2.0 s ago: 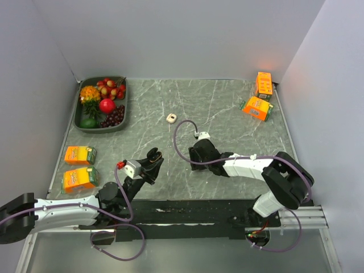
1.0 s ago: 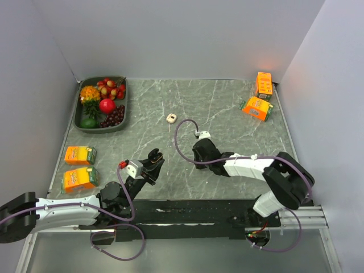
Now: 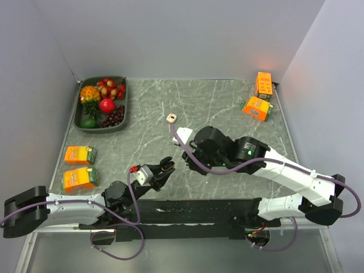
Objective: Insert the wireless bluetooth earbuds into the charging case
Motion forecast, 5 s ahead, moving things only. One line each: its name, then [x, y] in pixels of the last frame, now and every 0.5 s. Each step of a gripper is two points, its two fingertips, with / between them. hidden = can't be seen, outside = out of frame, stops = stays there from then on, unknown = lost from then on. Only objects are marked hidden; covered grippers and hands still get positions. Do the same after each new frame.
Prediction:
black charging case: [167, 164] [171, 169] [174, 173] hidden hidden hidden hidden hidden hidden hidden hidden
robot's left gripper: [171, 164]/[175, 168] [178, 171]/[181, 176] stops
robot's right gripper: [191, 166]/[192, 164] [193, 173]/[193, 170] [186, 179]/[187, 176] [182, 176]/[182, 173] stops

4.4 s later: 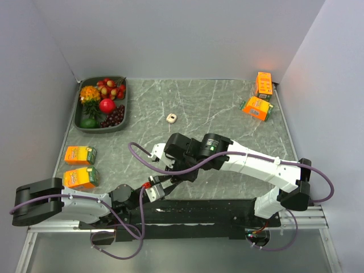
black charging case: hidden hidden hidden hidden [176, 173] [177, 174] [177, 174] [177, 175] [178, 177] [180, 180] [181, 181]
robot's right gripper: [184, 178]/[185, 175] [184, 177]/[185, 174] [184, 174]/[185, 172] [185, 172]/[186, 169] [186, 170]/[187, 168] [186, 174]/[187, 172] [187, 177]/[188, 174] [187, 177]/[188, 174] [188, 177]/[188, 175] [189, 179]/[190, 177] [190, 181]/[191, 178]

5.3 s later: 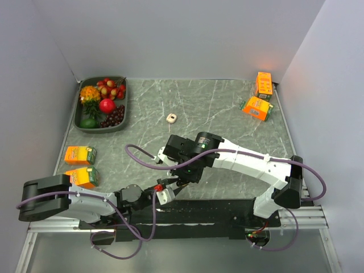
black charging case: [183, 182] [183, 182] [183, 181] [181, 180] [180, 179] [180, 178] [180, 177] [180, 176] [175, 167] [161, 162] [158, 162]
robot's left gripper: [187, 178]/[188, 183] [188, 178]/[190, 184] [188, 178]/[190, 183] [185, 177]/[187, 182] [184, 176]/[187, 181] [184, 175]/[187, 180] [184, 175]/[187, 180] [184, 174]/[187, 178] [177, 166]/[180, 170] [166, 161]/[170, 165] [164, 162]/[168, 166]
robot's right gripper: [192, 181]/[193, 178] [191, 183]/[192, 180] [191, 182]/[192, 180] [189, 181]/[190, 178] [190, 179]/[190, 176] [191, 176]/[192, 174] [191, 177]/[192, 174] [190, 175]/[191, 173] [202, 160]/[203, 158] [196, 152]/[198, 150] [191, 157]/[194, 154]

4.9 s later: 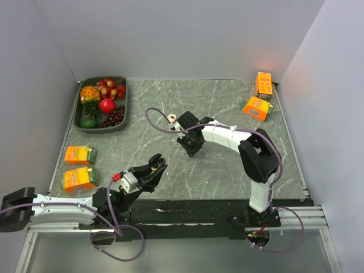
black charging case: [157, 162] [159, 163] [163, 165] stops
robot's right gripper: [191, 156]/[192, 154] [191, 156]/[203, 148] [204, 159]/[204, 158] [192, 161]/[192, 161] [196, 153]/[196, 153] [200, 143]/[211, 144] [208, 145]/[220, 147] [211, 143]/[218, 144] [212, 142]/[212, 142] [192, 152]/[196, 150] [194, 149]/[209, 144]

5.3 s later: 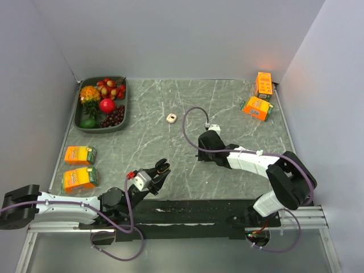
black charging case: [163, 166] [163, 166] [163, 166] [164, 167] [167, 169] [173, 173] [176, 175] hidden hidden hidden hidden
robot's left gripper: [166, 166]/[170, 169] [166, 166]/[170, 170] [167, 167]/[171, 170] [167, 167]/[171, 171] [168, 167]/[171, 171] [176, 171]/[179, 175] [178, 173]/[181, 177] [180, 162]/[183, 167] [182, 167]/[185, 172] [183, 168]/[186, 173] [183, 170]/[186, 175]
robot's right gripper: [200, 155]/[209, 154] [195, 152]/[203, 154] [199, 152]/[204, 154] [200, 152]/[202, 152] [204, 145]/[206, 144] [201, 146]/[203, 144] [200, 159]/[202, 157] [189, 153]/[190, 151] [187, 152]/[189, 150] [185, 165]/[186, 162] [182, 166]/[183, 164]

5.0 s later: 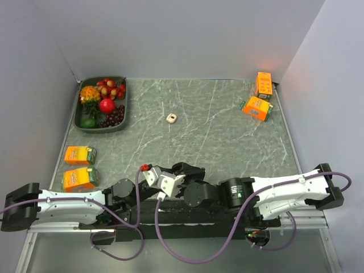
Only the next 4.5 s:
black charging case: hidden hidden hidden hidden hidden hidden [168, 167] [160, 165] [158, 166] [157, 166]
robot's left gripper: [183, 171]/[186, 175] [184, 171]/[186, 176] [184, 172]/[187, 177] [184, 173]/[186, 178] [184, 174]/[186, 179] [184, 174]/[186, 179] [179, 169]/[182, 173] [165, 167]/[168, 171] stops
robot's right gripper: [182, 166]/[183, 164] [183, 165]/[183, 162] [183, 168]/[184, 166] [182, 170]/[182, 168] [181, 172]/[181, 170] [181, 172]/[182, 169] [198, 148]/[199, 145] [192, 159]/[193, 157] [185, 157]/[186, 155] [182, 152]/[184, 147]

